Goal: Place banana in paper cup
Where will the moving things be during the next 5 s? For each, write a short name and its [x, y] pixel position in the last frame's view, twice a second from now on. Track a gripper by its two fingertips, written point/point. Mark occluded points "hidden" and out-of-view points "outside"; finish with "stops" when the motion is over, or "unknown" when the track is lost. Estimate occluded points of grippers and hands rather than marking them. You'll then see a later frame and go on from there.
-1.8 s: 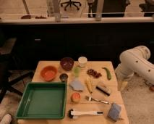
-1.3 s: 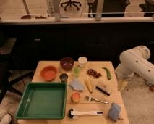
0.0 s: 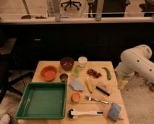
robot's right gripper: [119, 89]/[115, 71] [110, 78]/[108, 62] [107, 77]/[107, 63] [106, 77]/[107, 63] [100, 78]/[104, 64] [95, 76]/[103, 66] [89, 78]/[98, 68] [89, 78]/[98, 68] [84, 80]/[96, 73] [79, 83]/[92, 77] [76, 85]/[89, 81]

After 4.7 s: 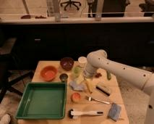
yellow banana: [89, 85] [89, 85] [89, 85] [89, 85] [89, 85] [89, 85] [89, 85] [88, 86] [88, 86] [90, 82] [91, 74]
robot's right gripper: [77, 84]/[90, 79] [76, 85]/[89, 81] [76, 85]/[89, 81] [77, 84]/[90, 81] [78, 84]/[92, 82] [79, 84]/[92, 83] [82, 84]/[93, 83] [86, 84]/[90, 84] [88, 83]/[89, 83] [90, 79]/[91, 79] [91, 70]/[92, 70]

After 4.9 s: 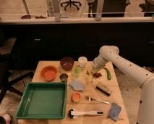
yellow banana: [90, 76] [91, 67] [90, 65] [89, 64] [88, 63] [86, 61] [85, 59] [83, 58] [82, 58] [83, 58] [84, 58]
robot's right gripper: [91, 72]/[92, 72] [91, 66]/[92, 66] [91, 65]/[92, 65] [89, 65]/[90, 65] [88, 63]/[88, 63] [86, 60]/[87, 60] [85, 58]/[86, 58] [83, 57]/[83, 57] [82, 57]/[83, 57] [85, 57]/[85, 57] [83, 57]/[86, 57]

